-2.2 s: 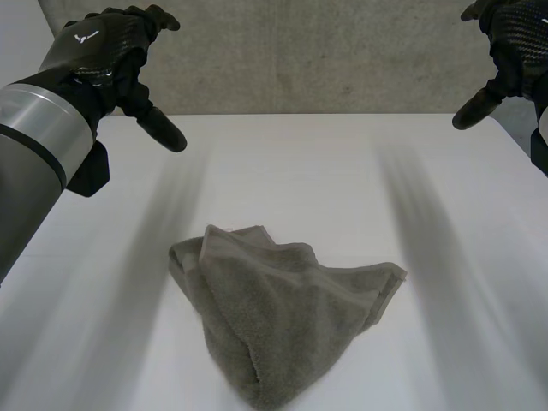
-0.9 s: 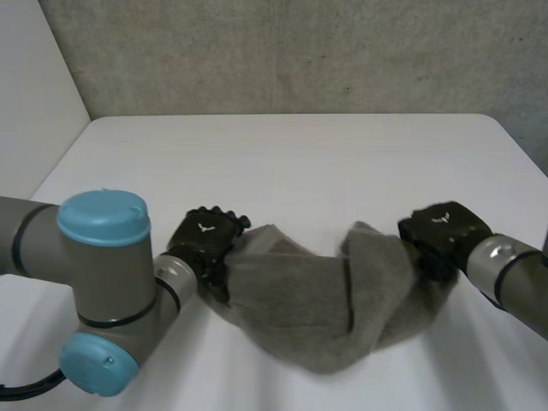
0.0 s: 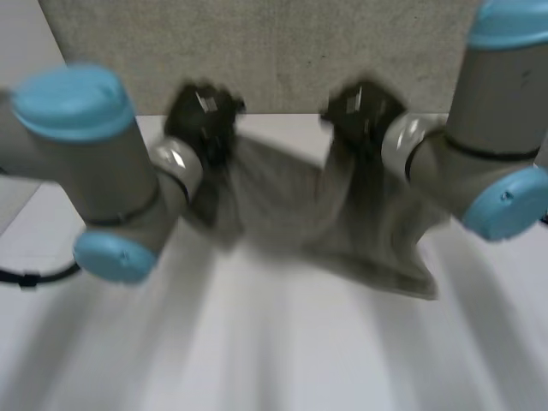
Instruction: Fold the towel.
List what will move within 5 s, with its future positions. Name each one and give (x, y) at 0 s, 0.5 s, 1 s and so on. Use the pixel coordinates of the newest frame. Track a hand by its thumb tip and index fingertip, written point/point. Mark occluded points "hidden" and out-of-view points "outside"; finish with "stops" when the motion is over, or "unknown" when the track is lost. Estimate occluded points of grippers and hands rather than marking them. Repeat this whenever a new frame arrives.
gray towel: (321, 210) (268, 129) (279, 267) (281, 270) (259, 147) (256, 132) (277, 192) (300, 216) (285, 133) (285, 144) (295, 197)
left robot hand: (218, 167)/(239, 114) (164, 191)/(171, 144) (182, 310)/(210, 244) (200, 271)/(229, 213) outside (152, 229)/(170, 188) (141, 214)/(161, 174) (122, 188)/(146, 149) (126, 103)/(141, 70) (126, 174)/(144, 138) (122, 263)/(147, 221)
right robot hand: (364, 161)/(328, 122) (395, 163)/(362, 128) (385, 289)/(338, 243) (378, 256)/(335, 212) outside (394, 199)/(365, 161) (423, 186)/(394, 153) (473, 164)/(442, 139) (452, 105)/(429, 73) (463, 165)/(438, 132) (481, 234)/(452, 200)

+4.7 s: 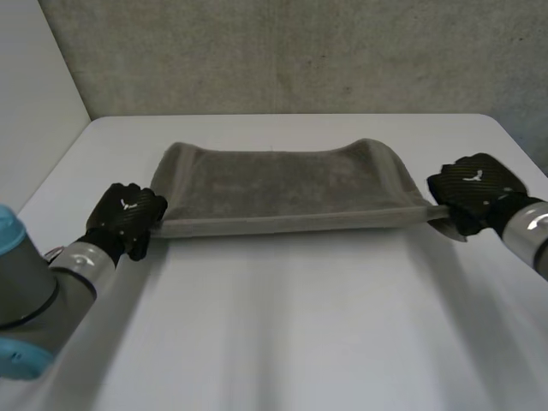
gray towel: (293, 190) (296, 202) (299, 213) (300, 247) (289, 236) (293, 235) (293, 235) (294, 235) (295, 235) (301, 236) (303, 236)
left robot hand: (136, 256)/(160, 218) (112, 268)/(138, 223) (88, 279)/(116, 228) (96, 265)/(127, 220) (134, 219)/(154, 188) (146, 227)/(164, 169) (142, 237)/(161, 176) (138, 247)/(158, 184) (134, 257)/(156, 192) (139, 265)/(156, 192) (142, 270)/(158, 195)
right robot hand: (465, 231)/(438, 199) (491, 236)/(462, 201) (517, 241)/(487, 204) (515, 226)/(475, 195) (444, 203)/(419, 181) (426, 195)/(399, 148) (439, 216)/(414, 171) (451, 237)/(428, 194) (463, 258)/(443, 218) (482, 254)/(474, 211) (476, 244)/(472, 201)

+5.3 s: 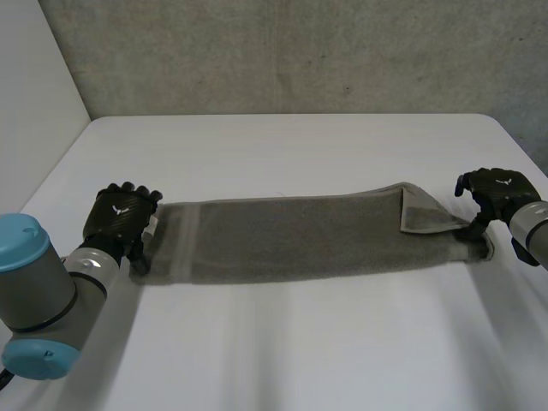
gray towel: (303, 236) (305, 236) (308, 235) (312, 234) (327, 235) (350, 245) (332, 247) (313, 247) stops
left robot hand: (142, 271)/(158, 197) (144, 274)/(160, 200) (144, 274)/(160, 200) (144, 274)/(160, 200) (145, 274)/(160, 200) (147, 237)/(160, 158) (191, 244)/(211, 164) (239, 258)/(270, 178) (274, 247)/(314, 176) (311, 262)/(344, 204) (251, 264)/(277, 223)
right robot hand: (462, 235)/(458, 193) (468, 217)/(464, 178) (466, 239)/(458, 203) (463, 262)/(451, 228) (493, 259)/(478, 229) (432, 204)/(410, 164) (393, 247)/(364, 191) (380, 296)/(347, 224) (405, 261)/(381, 184) (424, 262)/(404, 188) (419, 270)/(398, 196)

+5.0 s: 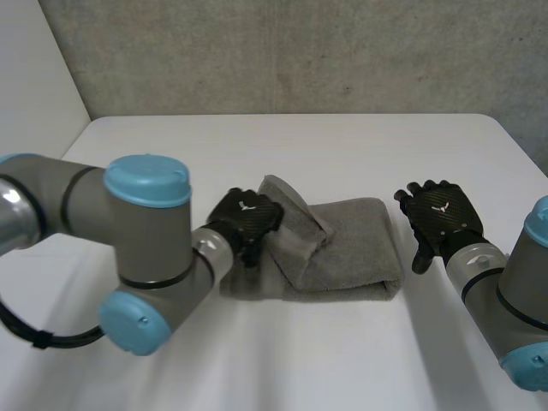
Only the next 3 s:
left robot hand: (251, 264)/(277, 223) (279, 247)/(319, 172) (293, 277)/(339, 231) (233, 260)/(264, 237) (207, 295)/(238, 252) (223, 274)/(248, 226) (248, 248)/(268, 199)
right robot hand: (419, 270)/(398, 196) (419, 271)/(398, 196) (420, 275)/(397, 203) (420, 277)/(396, 206) (406, 286)/(378, 215) (398, 295)/(367, 224) (395, 301)/(362, 229)

